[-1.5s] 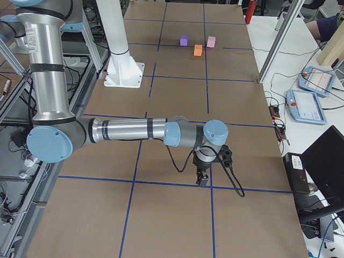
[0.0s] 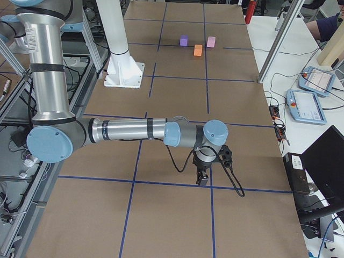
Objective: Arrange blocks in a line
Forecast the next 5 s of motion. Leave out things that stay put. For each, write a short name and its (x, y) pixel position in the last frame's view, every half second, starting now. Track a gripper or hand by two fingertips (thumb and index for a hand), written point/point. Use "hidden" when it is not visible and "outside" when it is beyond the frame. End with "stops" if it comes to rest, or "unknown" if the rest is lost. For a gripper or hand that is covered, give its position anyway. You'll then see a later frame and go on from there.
left gripper: outside outside outside outside (198, 17)/(198, 15) (199, 28)/(199, 25) (200, 38)/(200, 35) (199, 44)/(199, 41) (198, 49)/(198, 46) (196, 53)/(196, 49) (197, 53)/(197, 49)

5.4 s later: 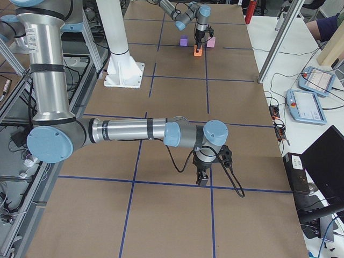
orange block: (198, 51) (198, 51) (200, 42) (203, 33) (204, 29) (200, 35) (196, 39) stops
left gripper: (197, 53)/(197, 49) (198, 53)/(198, 50) (201, 44)/(201, 41) (204, 34)/(204, 32) (204, 31)/(204, 28) (200, 36)/(200, 33) (196, 40)/(197, 38) stops

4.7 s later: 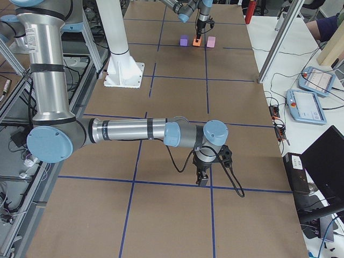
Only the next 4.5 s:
left gripper: (197, 42)/(197, 40) (197, 42)/(198, 40) (198, 42)/(198, 40) (200, 38)/(201, 35) (205, 29)/(205, 26) outside outside outside outside outside
human hand: outside outside outside outside outside outside outside (329, 29)/(325, 33) (333, 26)/(331, 29) (337, 22)/(337, 25)

